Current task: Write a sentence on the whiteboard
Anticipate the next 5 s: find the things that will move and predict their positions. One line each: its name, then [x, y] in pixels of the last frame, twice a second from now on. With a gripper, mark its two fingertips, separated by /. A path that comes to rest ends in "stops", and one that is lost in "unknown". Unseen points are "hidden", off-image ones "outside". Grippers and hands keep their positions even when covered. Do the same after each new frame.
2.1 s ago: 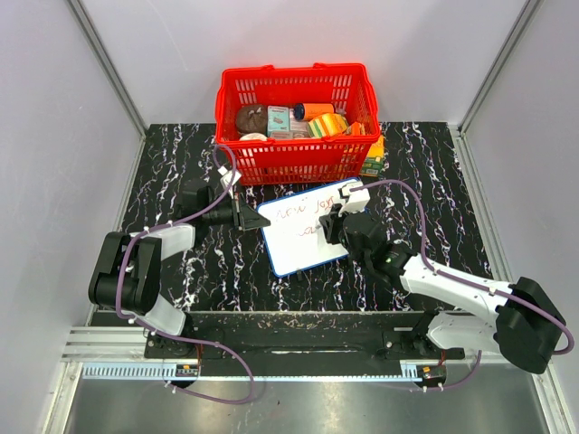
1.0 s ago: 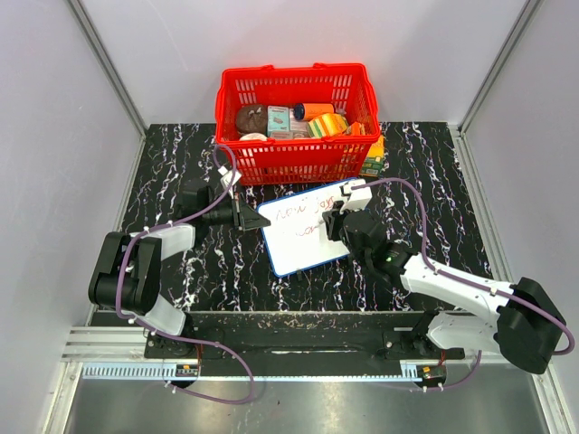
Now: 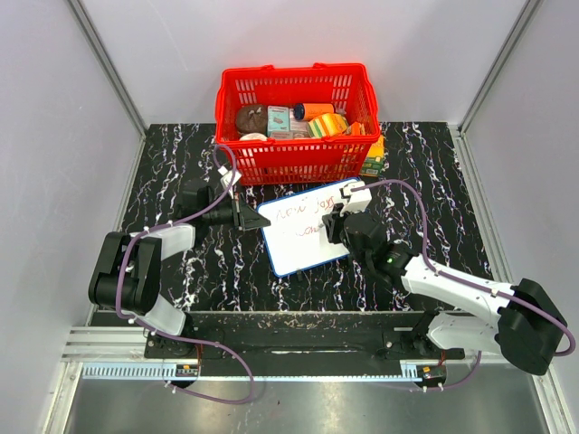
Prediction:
white marker with red cap: [334, 219] [334, 216] [336, 215] [337, 216] [339, 216] [341, 215] [341, 212] [340, 213] [340, 215] [342, 217] [342, 208]
robot's right gripper: [326, 216]/[328, 216] [328, 213]/[330, 213] [329, 212]/[331, 212] [329, 215]/[331, 214] [330, 216]/[332, 216] [334, 212]/[336, 212] [334, 209]/[336, 209] [333, 209]/[335, 209] [332, 215]/[334, 215] [333, 215]/[335, 214] [333, 204]/[336, 204]

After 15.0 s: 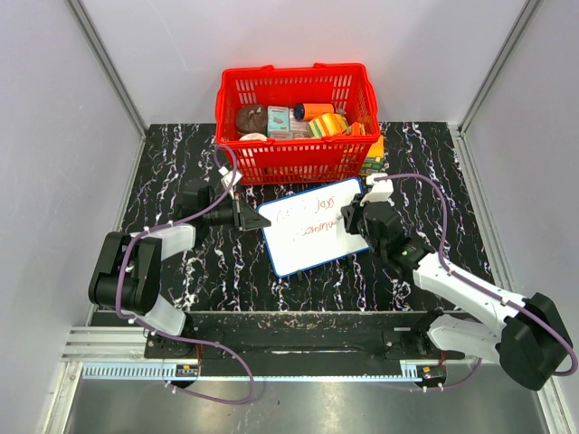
white marker with red cap: [352, 210] [352, 215] [350, 219] [350, 218] [354, 215] [355, 219] [355, 234] [356, 261] [356, 284] [349, 273] [349, 269]
robot's left gripper: [270, 222]/[270, 222] [270, 223]/[270, 223] [270, 223]/[270, 223] [270, 222]/[270, 222] [270, 223]/[270, 223] [260, 217]/[274, 223] [237, 198]/[258, 205] [206, 202]/[233, 200] [200, 203]/[228, 201] [204, 204]/[231, 202] [212, 210]/[238, 210]
robot's right gripper: [345, 208]/[347, 208] [345, 213]/[347, 213] [342, 217]/[344, 216] [338, 219]/[340, 219] [351, 206]/[353, 206] [351, 212]/[353, 212] [351, 226]/[353, 226] [354, 262]/[355, 262] [355, 279]/[359, 282] [349, 268]/[370, 282] [358, 245]/[384, 253]

